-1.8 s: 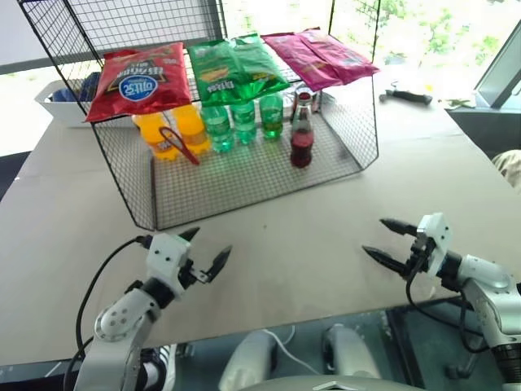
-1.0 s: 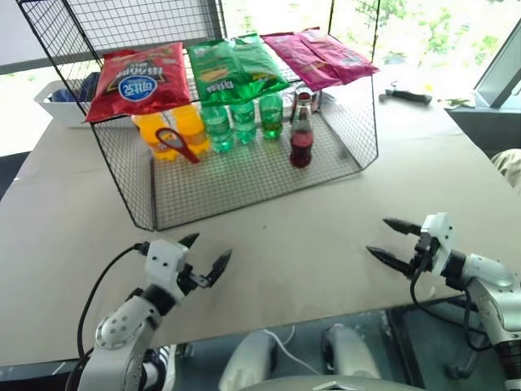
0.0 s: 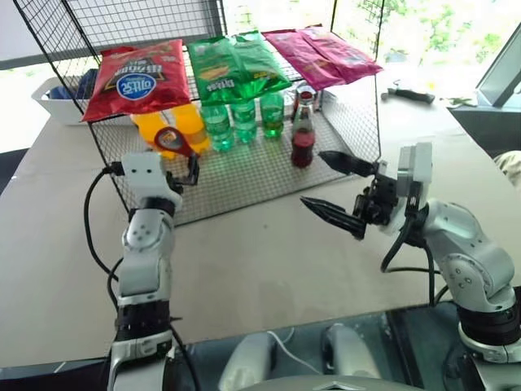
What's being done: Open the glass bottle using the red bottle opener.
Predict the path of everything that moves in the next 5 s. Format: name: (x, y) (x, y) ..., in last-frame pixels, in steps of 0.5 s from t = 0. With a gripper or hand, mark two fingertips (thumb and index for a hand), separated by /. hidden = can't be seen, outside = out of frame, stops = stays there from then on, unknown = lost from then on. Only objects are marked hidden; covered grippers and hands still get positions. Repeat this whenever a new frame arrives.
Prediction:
red bottle opener: (174, 142) (171, 139) (168, 136) (235, 158) (280, 180) (311, 201) (309, 205) (356, 173) (371, 160) (374, 153) (377, 150)
left gripper: (153, 152)/(195, 152) (162, 142)/(184, 143) (169, 134)/(175, 134) (238, 159)/(244, 160) (286, 182)/(291, 184) (321, 205)/(325, 208) (312, 204)/(324, 215) (276, 159)/(301, 173) (277, 139)/(308, 150) (288, 127)/(323, 135) (295, 121)/(326, 125)
right gripper: (318, 154)/(300, 198) (317, 156)/(299, 200) (316, 157)/(297, 202) (318, 169)/(299, 207) (316, 195)/(303, 219) (310, 231)/(307, 237) (309, 235)/(306, 240) (349, 196)/(345, 200) (361, 180)/(356, 183) (364, 171)/(358, 174) (366, 167)/(360, 170)

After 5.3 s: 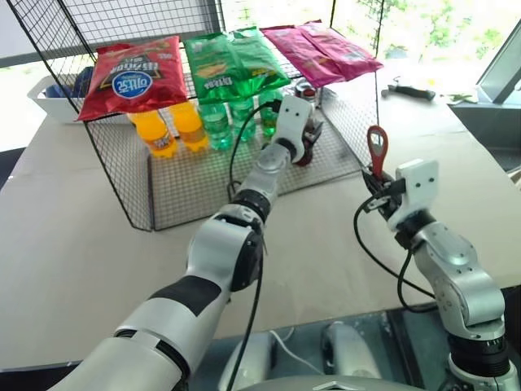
red bottle opener: (378, 150) (381, 140) (382, 134) (377, 134) (373, 135) (360, 137) (338, 143) (317, 149) (307, 152) (307, 154) (299, 161)
glass cola bottle: (304, 131) (298, 148) (282, 174) (279, 187) (280, 190) stops
red metal bottle cap: (309, 94) (301, 111) (282, 138) (277, 154) (279, 157) (280, 160) (282, 162) (283, 165) (280, 163) stops
left gripper: (296, 119)/(322, 122) (293, 135)/(317, 143) (284, 159)/(304, 171) (281, 165)/(305, 183) (280, 155)/(309, 181) (282, 155)/(311, 183) (283, 158)/(306, 178) (283, 160)/(302, 173) (277, 172)/(305, 200) (280, 153)/(308, 180) (279, 158)/(303, 178)
right gripper: (367, 166)/(361, 169) (370, 157)/(364, 160) (371, 151)/(365, 154) (367, 151)/(361, 153) (363, 152)/(357, 155) (353, 153)/(346, 156) (335, 158)/(329, 160) (317, 162)/(311, 165) (309, 165)/(304, 167) (309, 165)/(303, 168) (304, 165)/(299, 169)

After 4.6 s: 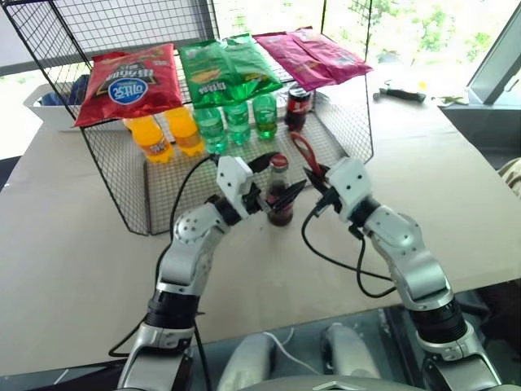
red bottle opener: (307, 154) (297, 163) (291, 166) (288, 163) (290, 161) (292, 158) (298, 157) (303, 155) (309, 153) (315, 151) (321, 149)
glass cola bottle: (279, 192) (279, 193) (279, 194) (278, 194) (279, 193) (282, 192) (286, 190) (290, 188) (293, 187) (298, 185) (304, 183)
red metal bottle cap: (278, 160) (277, 163) (277, 163) (276, 162) (278, 160) (279, 159) (284, 158) (289, 156) (294, 154) (301, 152) (308, 150)
left gripper: (280, 152)/(307, 180) (279, 160)/(302, 178) (278, 163)/(300, 176) (276, 162)/(299, 175) (278, 162)/(301, 174) (279, 161)/(304, 172) (284, 160)/(308, 171) (289, 158)/(312, 170) (293, 157)/(317, 168) (299, 154)/(322, 166) (305, 152)/(326, 165)
right gripper: (309, 165)/(303, 168) (303, 165)/(298, 170) (301, 160)/(296, 165) (299, 150)/(295, 155) (301, 144)/(298, 151) (303, 139)/(301, 145) (308, 136)/(305, 142) (312, 133)/(310, 139) (317, 130)/(315, 136) (322, 128)/(320, 135) (327, 126)/(326, 133)

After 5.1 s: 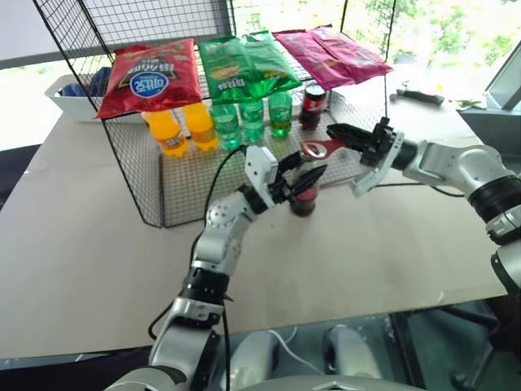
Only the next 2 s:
red bottle opener: (322, 149) (360, 107) (346, 117) (336, 170) (327, 206)
glass cola bottle: (304, 183) (335, 162) (329, 153) (329, 151) (351, 152)
red metal bottle cap: (309, 150) (335, 131) hidden hidden (237, 214)
left gripper: (306, 152)/(327, 165) (315, 169)/(329, 182) (316, 169)/(329, 184) (284, 176)/(304, 197) (229, 210)/(258, 231)
right gripper: (328, 125)/(326, 132) (370, 94)/(364, 101) (353, 111)/(348, 118) (352, 162)/(332, 177) (378, 215)/(352, 234)
human hand: outside outside outside (330, 142)/(313, 147) (355, 149)/(334, 154)

